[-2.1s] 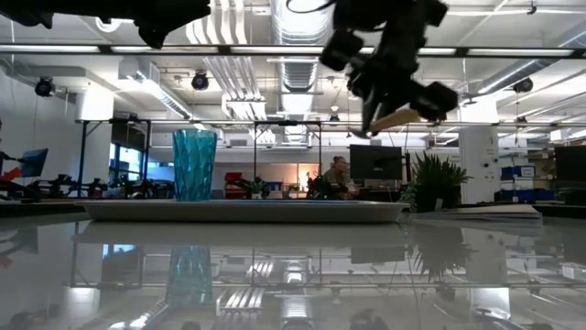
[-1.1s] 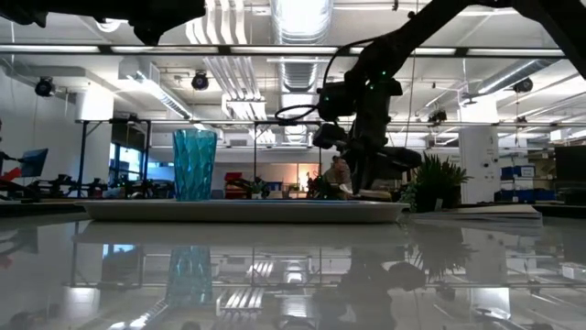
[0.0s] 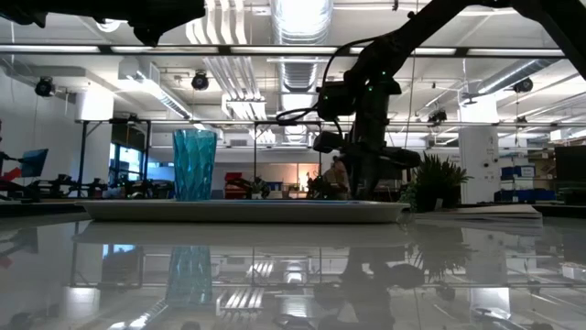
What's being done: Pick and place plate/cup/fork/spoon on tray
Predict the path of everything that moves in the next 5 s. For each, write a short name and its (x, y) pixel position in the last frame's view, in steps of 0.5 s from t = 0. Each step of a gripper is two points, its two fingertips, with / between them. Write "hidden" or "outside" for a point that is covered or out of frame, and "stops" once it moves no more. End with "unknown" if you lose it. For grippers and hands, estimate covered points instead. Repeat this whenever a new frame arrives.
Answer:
robot's left gripper: (205, 11)/(203, 3) (205, 14)/(203, 5) (212, 66)/(212, 53) (6, 139)/(20, 127) outside outside outside outside outside outside outside
robot's right gripper: (356, 195)/(365, 197) (350, 163)/(360, 166) (349, 79)/(349, 83) (361, 35)/(360, 38) (356, 52)/(355, 54) (356, 52)/(355, 54) (358, 55)/(357, 58) stops

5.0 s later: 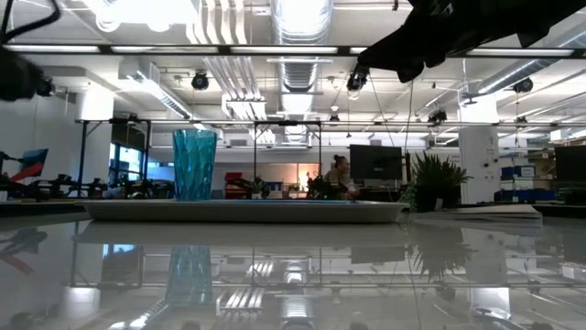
robot's left gripper: outside (92, 136)/(92, 136) (158, 142)/(158, 142) (186, 148)/(186, 148) (191, 160)/(191, 160) (123, 152)/(123, 152) outside outside outside outside outside
robot's right gripper: (359, 59)/(358, 61) (371, 48)/(369, 51) (400, 37)/(397, 42) (404, 57)/(401, 61) (409, 69)/(406, 73) (412, 50)/(408, 55) (415, 45)/(411, 50) stops

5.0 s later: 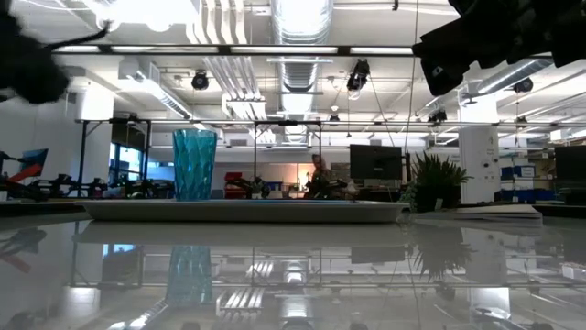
fork with red handle: hidden (132, 159) (133, 179) hidden hidden hidden hidden hidden hidden hidden hidden
robot's left gripper: outside (164, 146)/(164, 146) (155, 168)/(155, 168) (163, 174)/(163, 174) (161, 171)/(169, 172) (162, 160)/(166, 161) (167, 155)/(167, 155) (159, 175)/(159, 175) (157, 185)/(159, 184) (148, 195)/(165, 187) (143, 213)/(162, 207)
robot's right gripper: (416, 44)/(411, 49) (414, 36)/(409, 41) (416, 33)/(412, 38) (416, 33)/(412, 37) (416, 33)/(412, 38) (417, 77)/(414, 82) (409, 95)/(407, 100) (405, 90)/(403, 94) (382, 16)/(382, 17) (382, 8)/(382, 8) (382, 4)/(382, 4)

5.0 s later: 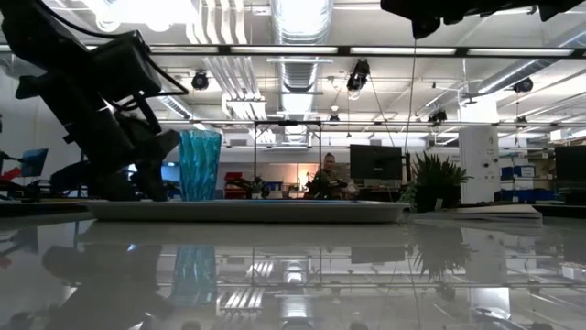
fork with red handle: hidden (151, 198) (159, 177) (143, 188) (127, 191) hidden hidden hidden hidden hidden hidden
robot's left gripper: (143, 213)/(162, 207) (158, 200)/(159, 200) (164, 175)/(165, 175) (144, 191)/(146, 191) (139, 188)/(143, 189) (137, 189)/(145, 192) (161, 167)/(176, 166) (169, 159)/(184, 155) (183, 133)/(193, 130) (204, 152)/(205, 152) (203, 172)/(203, 172)
robot's right gripper: (382, 4)/(382, 4) (382, 4)/(382, 4) (382, 5)/(382, 5) (383, 8)/(383, 8) (383, 8)/(383, 8) (383, 8)/(383, 8) outside outside outside (370, 5)/(370, 5) (370, 8)/(370, 8)

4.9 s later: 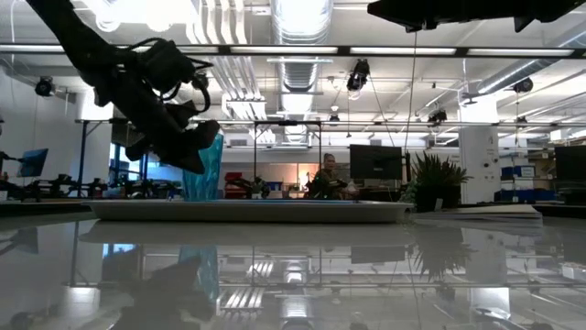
robot's left gripper: (201, 170)/(202, 170) (201, 165)/(201, 165) (202, 122)/(202, 122) (159, 166)/(159, 166) (165, 193)/(165, 193) (169, 195)/(169, 195) (177, 180)/(177, 180) (164, 196)/(176, 192) (156, 212)/(173, 209) stops
robot's right gripper: (370, 8)/(370, 8) (370, 8)/(370, 8) (317, 23)/(317, 23) (300, 44)/(300, 44) (306, 58)/(306, 58) (308, 62)/(308, 62) (312, 68)/(312, 68) (316, 76)/(316, 76) (313, 70)/(313, 70) (313, 71)/(313, 71) (315, 77)/(315, 77)

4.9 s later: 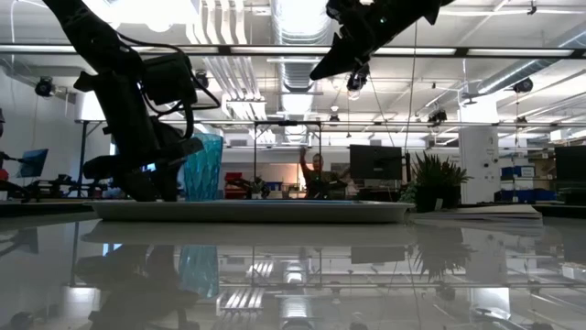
fork with red handle: hidden hidden hidden hidden hidden (137, 179) (144, 173) (148, 182) (151, 187) hidden hidden
robot's left gripper: (157, 212)/(172, 209) (163, 210)/(164, 210) (155, 189)/(156, 188) (146, 199)/(158, 198) (148, 213)/(152, 212) (148, 196)/(150, 196) (157, 177)/(158, 178) (166, 184)/(169, 185) (168, 197)/(171, 198) (166, 196)/(179, 201) (178, 160)/(184, 161)
robot's right gripper: (314, 75)/(315, 75) (323, 71)/(323, 71) (350, 56)/(350, 56) (364, 57)/(364, 57) (363, 57)/(363, 57) (362, 55)/(362, 55) (364, 62)/(364, 62) (364, 64)/(364, 64) (364, 64)/(364, 64) (365, 65)/(365, 65) (368, 69)/(368, 69)

